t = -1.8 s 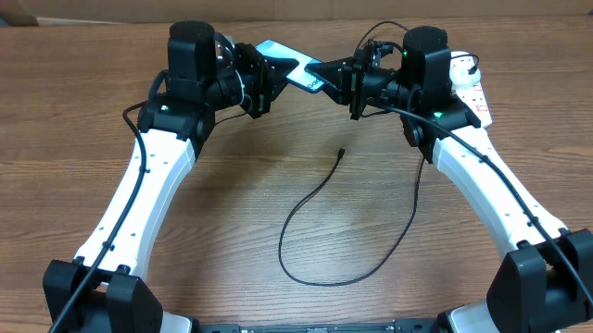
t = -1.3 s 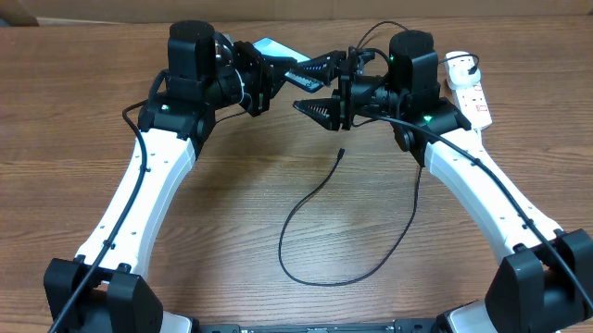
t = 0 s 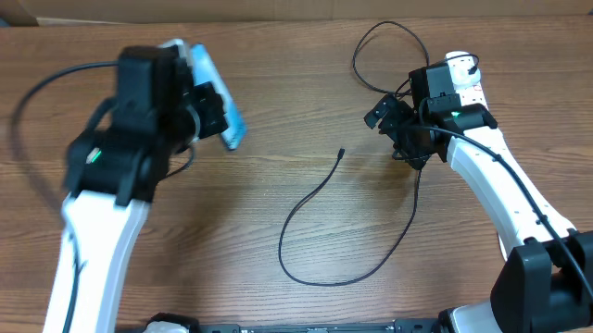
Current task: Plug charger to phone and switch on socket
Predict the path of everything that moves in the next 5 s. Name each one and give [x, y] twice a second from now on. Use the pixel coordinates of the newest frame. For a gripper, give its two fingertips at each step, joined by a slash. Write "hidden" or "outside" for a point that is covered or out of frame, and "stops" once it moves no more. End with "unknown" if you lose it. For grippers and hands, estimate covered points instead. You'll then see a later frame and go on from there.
Galaxy smartphone: [215, 94] [211, 115] [207, 136] [206, 147] [208, 146] [208, 146] [208, 146] [208, 146] [213, 136] [220, 114] [224, 93]
robot's left gripper: [213, 102]/[213, 102] [182, 142]/[182, 142] [195, 139]/[196, 139] [206, 139]/[207, 139] [208, 138]/[208, 138] [209, 138]/[209, 138] [209, 137]/[209, 137] [209, 137]/[209, 137] [209, 137]/[209, 136] [242, 107]/[242, 107] [228, 88]/[228, 88]
robot's right gripper: [369, 120]/[401, 150] [352, 139]/[379, 158] [353, 146]/[373, 160] [351, 151]/[367, 160] [339, 152]/[351, 159] [337, 155]/[346, 160] [338, 157]/[345, 160] [341, 159]/[342, 160] [335, 161]/[335, 161] [306, 161]/[306, 161] [296, 176]/[296, 176]

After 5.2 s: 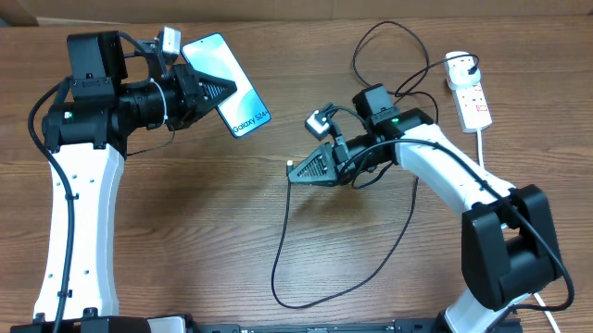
Galaxy smartphone: [226, 85] [227, 87] [223, 93] [221, 94] stops
robot's left gripper: [233, 88]/[233, 88] [232, 90]/[232, 90] [227, 96]/[227, 96] [226, 97]/[226, 97] stops
robot's right gripper: [290, 182]/[290, 182] [304, 178]/[304, 178] [352, 164]/[352, 164] [352, 162]/[362, 168] [349, 163]/[364, 171] [351, 165]/[370, 176] [353, 162]/[384, 181] [357, 171]/[377, 184] [362, 168]/[374, 176] [364, 170]/[373, 176] [365, 171]/[369, 173]

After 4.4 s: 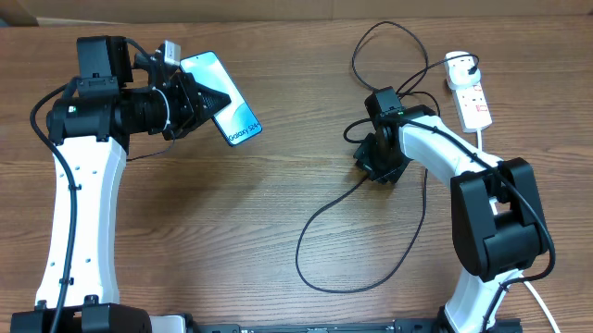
Galaxy smartphone: [221, 98] [221, 98] [221, 97] [224, 93] [234, 78] [238, 79] [243, 84] [254, 89] [260, 89] stops
robot's left gripper: [226, 101]/[226, 101] [226, 101]/[226, 101] [226, 101]/[226, 101] [229, 93]/[229, 93] [242, 82]/[242, 81] [244, 82]/[244, 82] [246, 86]/[246, 85] [258, 92]/[259, 92] [264, 89]/[264, 89] stops
robot's right gripper: [364, 170]/[373, 176] [365, 170]/[369, 173] [365, 173]/[365, 173] [337, 161]/[337, 161] [305, 166]/[305, 166] [287, 181]/[287, 181] [285, 174]/[285, 174] [283, 169]/[283, 169] [283, 169]/[283, 169] [282, 167]/[282, 167] [279, 160]/[279, 160]

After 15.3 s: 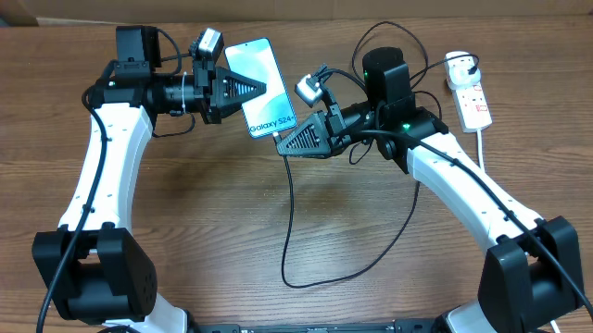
robot's right gripper: [280, 150]/[280, 150] [280, 149]/[280, 149] [279, 147]/[279, 147] [278, 145]/[278, 145] [278, 143]/[278, 143] [278, 143]/[278, 143] [278, 143]/[278, 143] [278, 141]/[278, 141] [277, 140]/[277, 141] [277, 133]/[278, 135] [277, 130]/[279, 140]

